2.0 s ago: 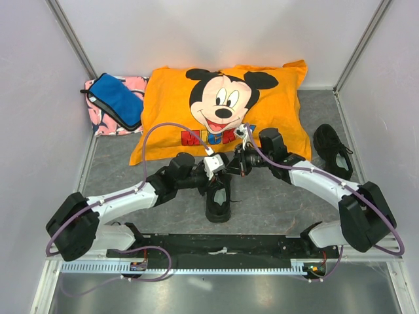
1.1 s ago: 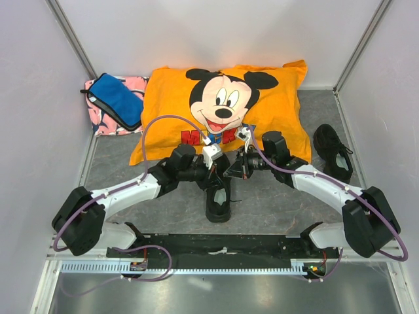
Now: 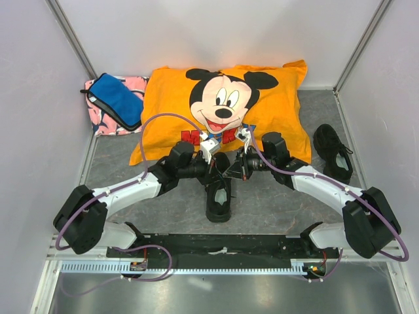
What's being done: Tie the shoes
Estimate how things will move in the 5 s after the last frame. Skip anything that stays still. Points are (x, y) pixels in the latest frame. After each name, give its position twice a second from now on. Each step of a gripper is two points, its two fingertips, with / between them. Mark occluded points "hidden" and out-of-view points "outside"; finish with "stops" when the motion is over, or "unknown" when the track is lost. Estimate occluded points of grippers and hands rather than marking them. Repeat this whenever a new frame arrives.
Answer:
robot's left gripper: (224, 177)/(224, 177) (225, 177)/(225, 177) (225, 177)/(225, 177) (225, 177)/(225, 177) (225, 177)/(225, 177) (225, 177)/(225, 177) (216, 175)/(219, 185) (206, 164)/(206, 179) (217, 159)/(213, 174) (216, 169)/(216, 171) (209, 174)/(209, 174)
robot's right gripper: (223, 174)/(223, 174) (224, 175)/(225, 174) (229, 166)/(229, 166) (226, 170)/(227, 169) (224, 172)/(224, 172) (223, 172)/(223, 172) (226, 171)/(226, 171) (227, 172)/(227, 172) (227, 172)/(227, 172) (227, 172)/(227, 172) (236, 175)/(236, 175)

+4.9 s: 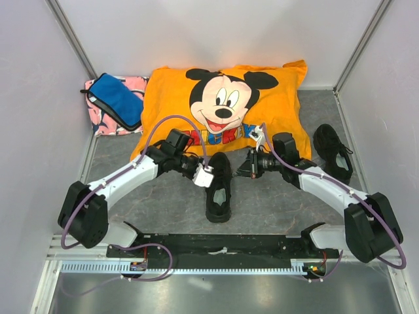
robot's left gripper: (210, 173)/(210, 173) (204, 173)/(204, 173) (204, 170)/(204, 170) (200, 173)/(200, 179) (210, 174)/(208, 180) (215, 172)/(213, 178) (214, 178)/(214, 178) (210, 176)/(210, 176) stops
robot's right gripper: (234, 174)/(234, 174) (244, 177)/(244, 177) (247, 179)/(247, 179) (246, 180)/(246, 180) (245, 181)/(245, 181) (245, 181)/(245, 181) (247, 176)/(251, 172) (239, 175)/(239, 171) (228, 177)/(228, 174) (226, 178)/(226, 177) (227, 179)/(227, 179)

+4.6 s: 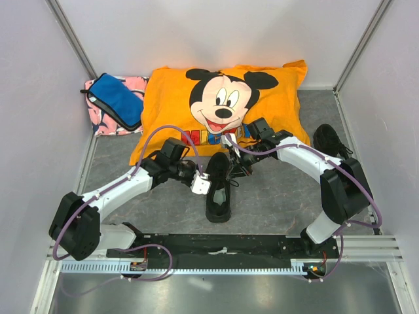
robot's left gripper: (210, 177)/(210, 177) (209, 177)/(209, 177) (199, 186)/(199, 186) (192, 197)/(192, 197) (197, 178)/(198, 192) (211, 168)/(215, 175) (218, 168)/(223, 172) (222, 170)/(222, 170) (222, 170)/(222, 170) (222, 170)/(223, 170) (216, 169)/(216, 169)

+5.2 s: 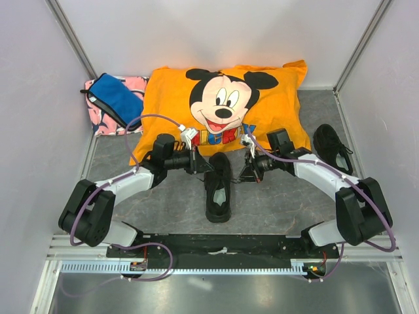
robot's left gripper: (213, 167)/(213, 167) (210, 168)/(210, 168) (202, 164)/(202, 164) (204, 165)/(204, 165) (207, 165)/(207, 165) (208, 165)/(208, 165) (208, 165)/(208, 165) (207, 166)/(207, 166) (204, 165)/(204, 165) (205, 167)/(205, 167) (190, 143)/(202, 153)
robot's right gripper: (237, 181)/(237, 181) (244, 182)/(244, 182) (251, 187)/(251, 187) (237, 176)/(240, 165) (219, 176)/(222, 165) (227, 167)/(232, 161) (223, 173)/(228, 170) (230, 177)/(230, 177) (237, 178)/(237, 178) (238, 178)/(238, 178) (236, 156)/(244, 145)

